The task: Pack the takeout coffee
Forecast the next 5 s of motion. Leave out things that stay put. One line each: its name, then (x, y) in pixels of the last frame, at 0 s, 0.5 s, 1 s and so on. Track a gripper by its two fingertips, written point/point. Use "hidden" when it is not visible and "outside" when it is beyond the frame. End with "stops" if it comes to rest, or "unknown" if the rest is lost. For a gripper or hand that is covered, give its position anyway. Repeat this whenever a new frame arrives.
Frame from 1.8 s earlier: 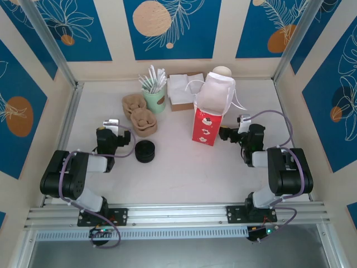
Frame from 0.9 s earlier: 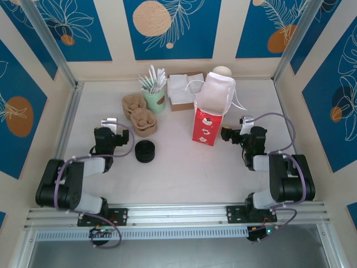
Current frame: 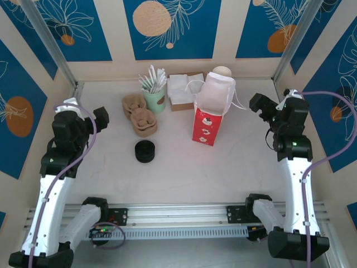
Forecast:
robot's left gripper: (77, 117)/(100, 109) (93, 118)/(114, 112) (107, 123)/(125, 116) (110, 126)/(128, 118) (111, 126)/(129, 119) (109, 127)/(128, 120) (109, 127)/(127, 120) (109, 128)/(127, 121) (108, 129)/(127, 121) (107, 133)/(126, 125) (106, 133)/(125, 125)
robot's right gripper: (257, 97)/(276, 108) (238, 89)/(253, 98) (209, 87)/(225, 91) (232, 68)/(246, 75) (225, 88)/(235, 93) (210, 90)/(219, 95) (217, 89)/(227, 94) (237, 72)/(248, 79) (236, 69)/(244, 74) (231, 72)/(236, 76) (231, 72)/(234, 74)

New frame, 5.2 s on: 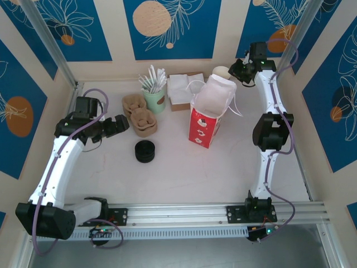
green paper cup: (220, 78) (220, 78) (220, 78) (221, 73) (225, 58) (245, 61) (245, 96) (230, 144) (206, 163) (190, 164) (182, 161)
robot's left gripper: (106, 134)/(125, 125) (106, 134)/(125, 126) (106, 135)/(125, 126) (106, 135)/(125, 127) (105, 135)/(124, 126) (105, 132)/(125, 124) (121, 135)/(141, 134) (122, 145)/(143, 142) (126, 145)/(146, 141) (126, 149)/(146, 144) (125, 149)/(144, 146)
robot's right gripper: (231, 72)/(234, 74) (231, 72)/(232, 73) (229, 73)/(231, 74) (232, 70)/(232, 70) (238, 55)/(238, 55) (261, 45)/(261, 45) (267, 99)/(268, 99) (246, 143)/(246, 143) (218, 160)/(218, 160) (200, 158)/(200, 158) (194, 155)/(194, 155)

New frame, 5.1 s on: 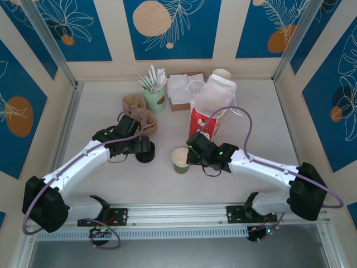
black plastic lid: (145, 149) (145, 149) (145, 149) (145, 149) (145, 149) (145, 148) (146, 146) (145, 143) (147, 139) (158, 146) (163, 148)
robot's left gripper: (125, 148)/(145, 145) (125, 147)/(144, 144) (126, 147)/(141, 144) (130, 147)/(139, 146) (132, 146)/(140, 146) (134, 147)/(139, 147) (135, 146)/(138, 146) (133, 143)/(137, 143) (135, 139)/(138, 139) (148, 145)/(150, 146) (153, 147)/(156, 147)
robot's right gripper: (192, 155)/(192, 155) (183, 149)/(189, 149) (184, 146)/(192, 147) (188, 151)/(195, 151) (190, 152)/(198, 152) (191, 153)/(199, 153) (191, 153)/(199, 153) (190, 153)/(197, 153) (177, 151)/(184, 151) (165, 146)/(175, 146) (169, 145)/(177, 145)

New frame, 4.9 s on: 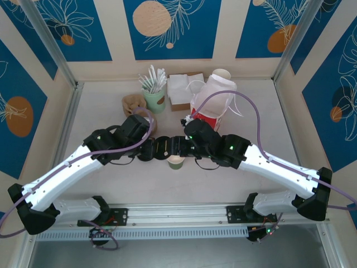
black plastic lid: (162, 147) (166, 149) (179, 150) (197, 151) (204, 153) (204, 154) (203, 155) (204, 155) (201, 153) (191, 148) (182, 142)
robot's left gripper: (152, 146)/(155, 147) (156, 146)/(159, 147) (152, 137)/(163, 143) (174, 142)/(180, 160) (191, 149)/(191, 165) (195, 152)/(194, 166) (196, 156)/(195, 164) (195, 157)/(195, 160) (195, 155)/(195, 156) (182, 144)/(183, 145) (173, 142)/(173, 142)
robot's right gripper: (168, 145)/(177, 145) (171, 145)/(175, 145) (182, 147)/(184, 147) (208, 148)/(209, 149) (209, 154)/(211, 154) (209, 155)/(211, 156) (209, 155)/(210, 156) (209, 155)/(210, 155) (207, 150)/(215, 153) (211, 151)/(219, 154) (205, 159)/(212, 162)

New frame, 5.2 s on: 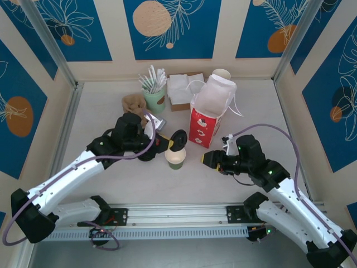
black plastic lid: (178, 140) (175, 143) (174, 147) (174, 149) (175, 151) (175, 152) stops
robot's left gripper: (171, 142)/(171, 142) (168, 143)/(168, 143) (167, 146)/(167, 146) (167, 149)/(167, 149) (166, 151)/(168, 151) (165, 153)/(168, 152) (165, 153)/(168, 153) (162, 155)/(168, 153) (157, 148)/(168, 145) (159, 150)/(170, 148) (160, 154)/(170, 151)
robot's right gripper: (201, 160)/(208, 163) (192, 156)/(199, 160) (189, 153)/(197, 157) (187, 151)/(195, 155) (184, 153)/(192, 157) (181, 152)/(190, 156) (180, 151)/(190, 155) (179, 149)/(189, 153) (180, 151)/(190, 155) stops

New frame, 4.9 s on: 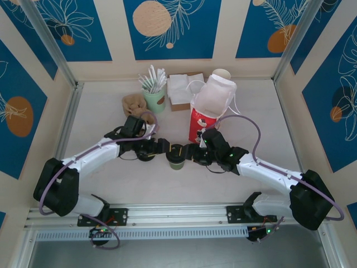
robot's left gripper: (160, 153)/(171, 150) (161, 154)/(171, 152) (161, 155)/(171, 152) (162, 155)/(172, 152) (163, 155)/(172, 153) (164, 155)/(173, 153) (165, 155)/(173, 154) (166, 155)/(174, 154) (168, 154)/(176, 153) (166, 154)/(175, 153) (162, 152)/(172, 151)
robot's right gripper: (181, 153)/(189, 156) (183, 154)/(190, 157) (184, 154)/(191, 157) (185, 155)/(192, 157) (187, 153)/(194, 156) (187, 153)/(194, 156) (187, 153)/(193, 156) (188, 153)/(193, 156) (188, 153)/(194, 157) (187, 152)/(193, 156) (182, 152)/(188, 156)

